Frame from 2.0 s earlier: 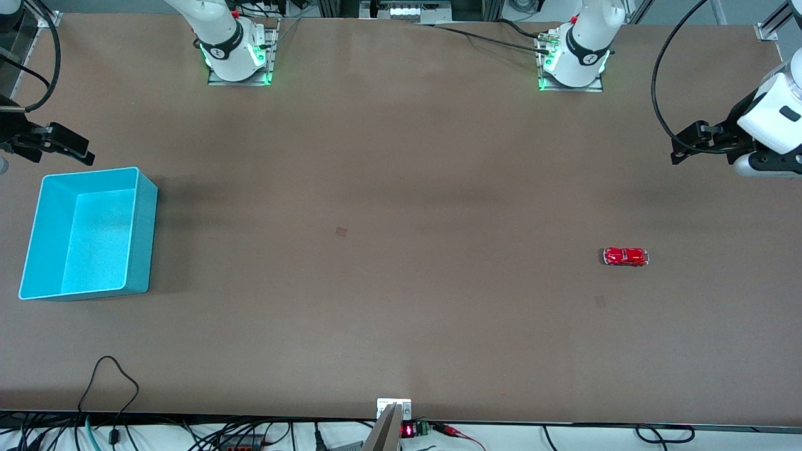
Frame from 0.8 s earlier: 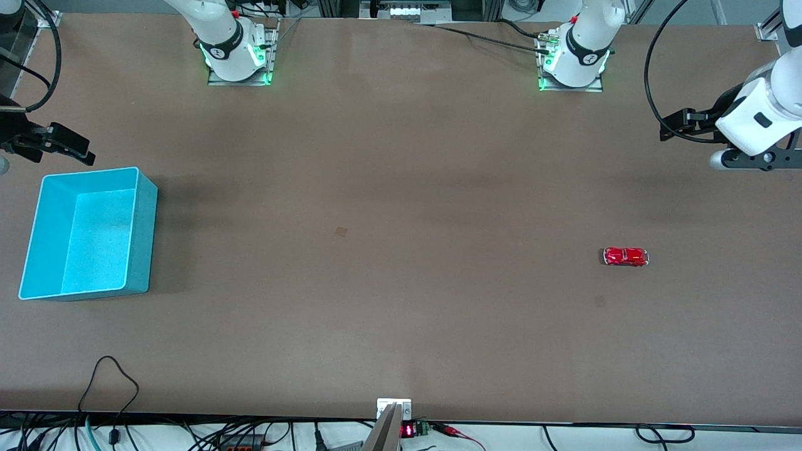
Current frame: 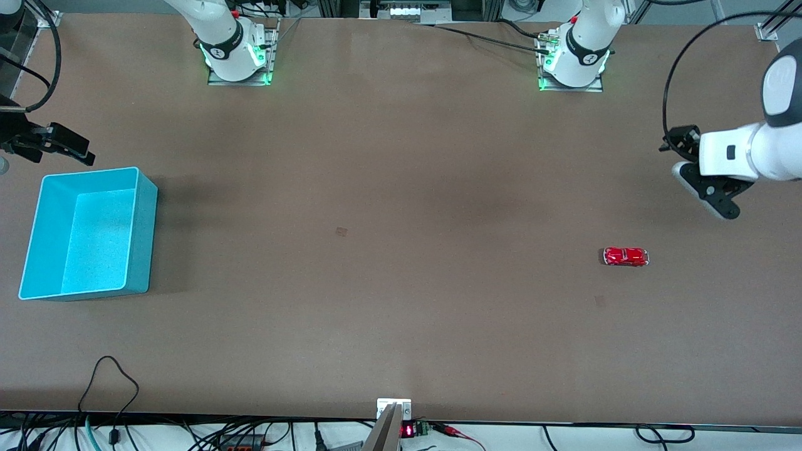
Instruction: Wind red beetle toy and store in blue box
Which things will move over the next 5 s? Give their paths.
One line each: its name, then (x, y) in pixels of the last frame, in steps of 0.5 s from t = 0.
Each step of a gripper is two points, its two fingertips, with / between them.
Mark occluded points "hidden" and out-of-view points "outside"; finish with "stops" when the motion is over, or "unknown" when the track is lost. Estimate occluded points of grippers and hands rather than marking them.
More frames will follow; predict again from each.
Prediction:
red beetle toy car: (625, 257) (625, 257) (625, 257) (625, 257) (625, 257) (625, 257) (627, 256) (643, 254) (667, 250) (672, 249) (607, 248)
robot's left gripper: (664, 147)/(694, 176) (658, 205)/(673, 240) (646, 232)/(654, 267) (638, 237)/(644, 270) (633, 241)/(637, 267) (629, 248)/(630, 262) (629, 247)/(630, 262) (649, 244)/(652, 259) (674, 242)/(676, 256) (675, 241)/(677, 257) (682, 233)/(687, 265)

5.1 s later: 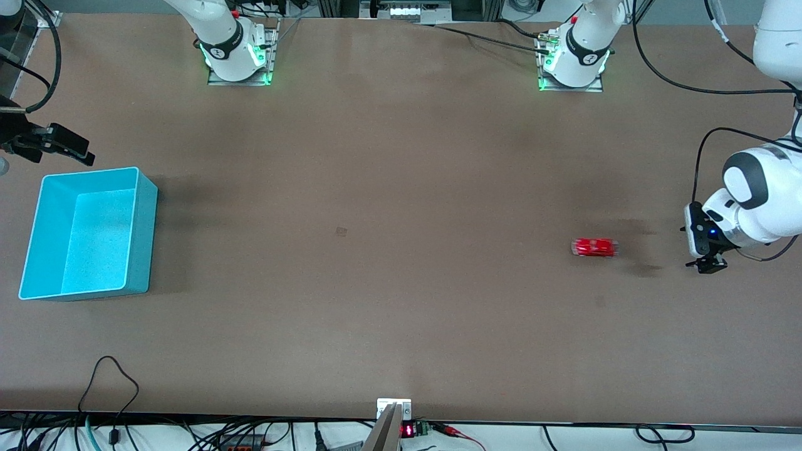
red beetle toy car: (595, 248) (469, 242) (342, 237) (265, 233) (225, 231) (190, 229) stops
robot's left gripper: (684, 231)/(689, 264) (690, 217)/(697, 251) (703, 196)/(714, 232) (705, 182)/(723, 219) (681, 171)/(711, 204) (649, 160)/(690, 181) (645, 176)/(695, 180) (674, 185)/(723, 185) (665, 168)/(713, 169) stops
robot's right gripper: (42, 159)/(90, 161) (42, 159)/(90, 161) (42, 159)/(90, 161) (43, 159)/(91, 162) (47, 162)/(94, 164) (71, 188)/(117, 189) (120, 219)/(162, 210) (144, 238)/(175, 214) (161, 246)/(177, 214) (175, 239)/(185, 207) (183, 245)/(189, 213)

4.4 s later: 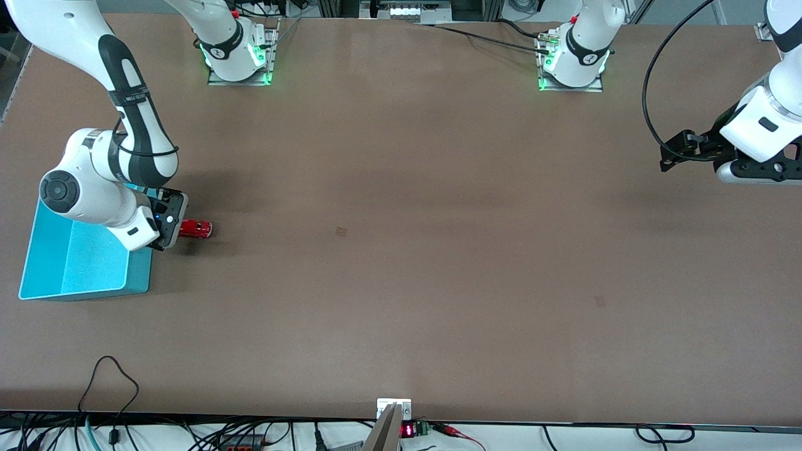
red beetle toy car: (190, 229) (190, 231) (190, 232) (190, 233) (175, 249) (134, 253) (111, 245) (114, 236) (116, 226) stops
robot's right gripper: (173, 241)/(183, 208) (182, 245)/(188, 213) (191, 243)/(196, 213) (193, 242)/(196, 227) (179, 260)/(190, 244) (132, 262)/(150, 253) (75, 247)/(93, 244) (85, 234)/(100, 234) (109, 231)/(123, 231) (110, 234)/(125, 234) (84, 242)/(113, 241)

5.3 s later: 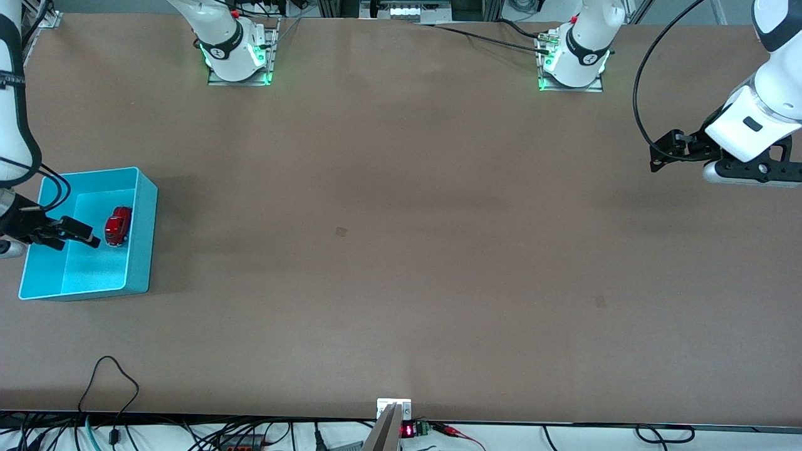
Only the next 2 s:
robot's right gripper: (65, 247)/(98, 244) (55, 220)/(92, 220) (52, 173)/(91, 179) (48, 169)/(96, 175) (36, 166)/(85, 171)

